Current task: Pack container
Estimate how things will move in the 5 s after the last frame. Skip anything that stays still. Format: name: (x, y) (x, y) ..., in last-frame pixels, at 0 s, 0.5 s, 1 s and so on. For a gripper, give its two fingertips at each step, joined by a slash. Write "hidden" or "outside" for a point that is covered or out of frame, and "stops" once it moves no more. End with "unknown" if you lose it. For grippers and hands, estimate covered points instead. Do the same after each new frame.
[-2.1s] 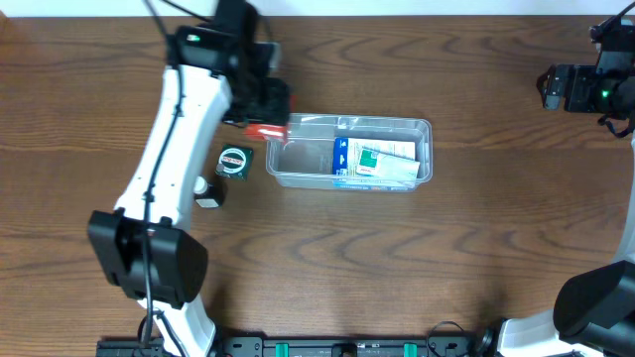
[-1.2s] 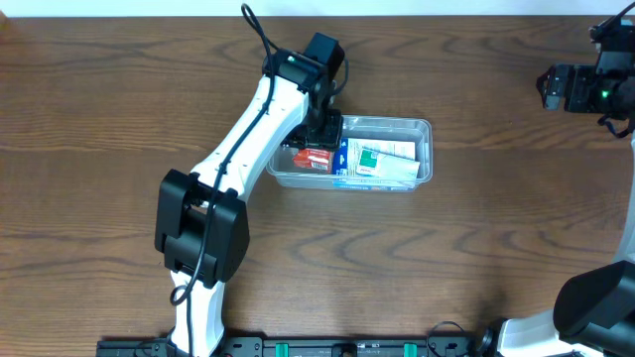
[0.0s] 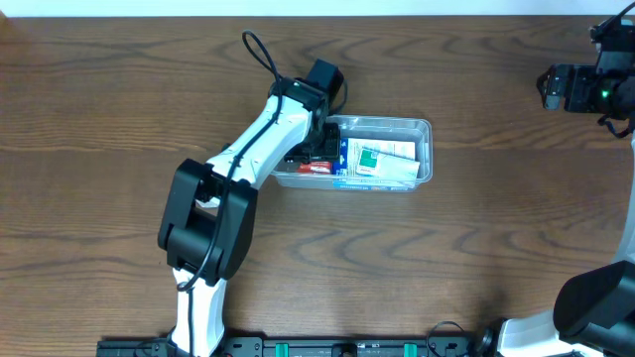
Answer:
robot's left gripper: (303, 157)/(330, 157) (304, 158)/(330, 158) (300, 159)/(333, 159) (301, 156)/(335, 156) (299, 142)/(335, 142) (251, 136)/(293, 138) (203, 141)/(246, 141) (209, 161)/(252, 165) (209, 171)/(250, 174) (205, 169)/(246, 169) (210, 165)/(250, 165)

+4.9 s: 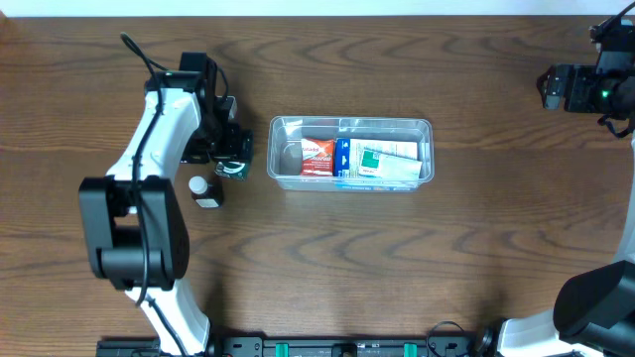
small green box with round white logo: (234, 162) (234, 162) (235, 162) (235, 162) (235, 163) (232, 147) (248, 136) (292, 131) (319, 138) (319, 150) (320, 150)
robot's left gripper: (207, 161)/(248, 162) (213, 163)/(252, 163) (217, 163)/(248, 163) (219, 164)/(247, 165) (223, 165)/(249, 164) (221, 156)/(247, 155) (221, 130)/(249, 130) (281, 128)/(310, 133) (307, 133)/(336, 137) (307, 148)/(333, 151) (305, 151)/(336, 154)

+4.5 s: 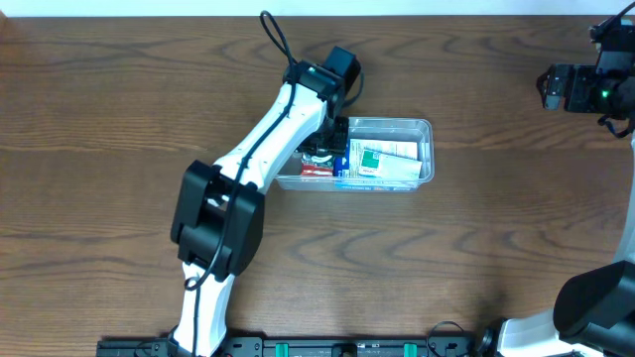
dark bottle with white cap: (206, 192) hidden hidden hidden (206, 192) (206, 192) (206, 192) (206, 192) (210, 192) (210, 191) (210, 173)
robot's left gripper: (307, 148)/(333, 151) (305, 151)/(336, 154) (298, 151)/(342, 155) (274, 134)/(327, 140) (187, 150)/(244, 152) (173, 166)/(225, 162) (181, 190)/(229, 184) (186, 187)/(224, 182) (196, 185)/(213, 183) (198, 186)/(210, 185) (198, 169)/(210, 167)

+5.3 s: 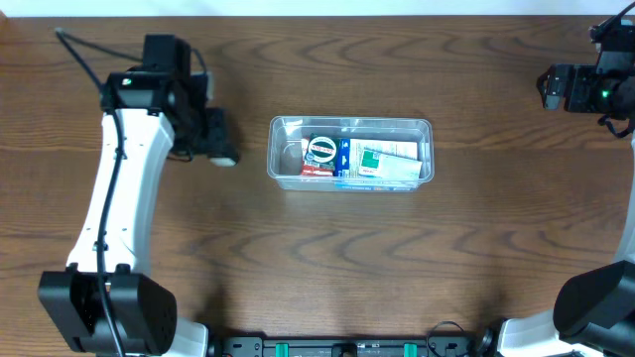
dark bottle with white cap: (219, 150) (272, 148) (283, 145) (290, 144) (289, 146) (289, 151) stops
robot's left gripper: (209, 141)/(221, 141) (261, 137)/(271, 143) (279, 129)/(287, 138) (281, 123)/(289, 133) (282, 123)/(287, 135) (286, 135)/(290, 146) (288, 139)/(290, 150) (283, 139)/(286, 149) (284, 141)/(286, 151) (283, 132)/(290, 156) (288, 118)/(300, 162)

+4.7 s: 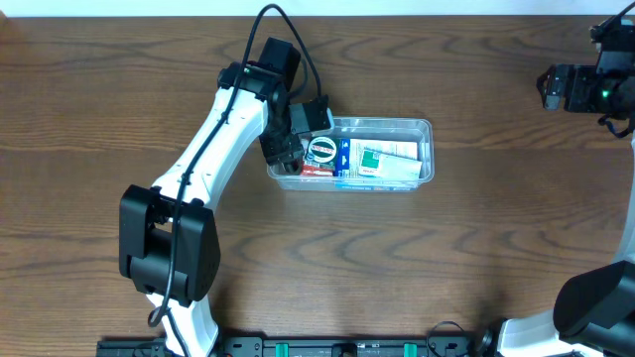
robot's left gripper: (283, 127)/(292, 159) (283, 99)/(302, 147) (245, 108)/(297, 139) (231, 153)/(283, 179) (191, 158)/(249, 176) (173, 182)/(230, 189) (168, 190)/(224, 193) (169, 200)/(222, 201) stops

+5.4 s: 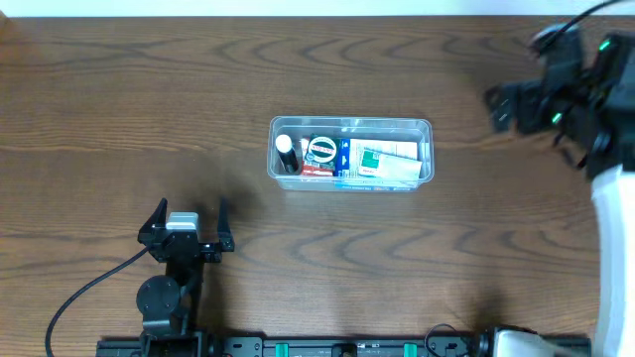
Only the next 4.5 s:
robot's right gripper: (479, 102)/(535, 90) (448, 199)/(502, 177) (451, 203)/(513, 181) (453, 201)/(509, 189) (454, 204)/(509, 195) stops

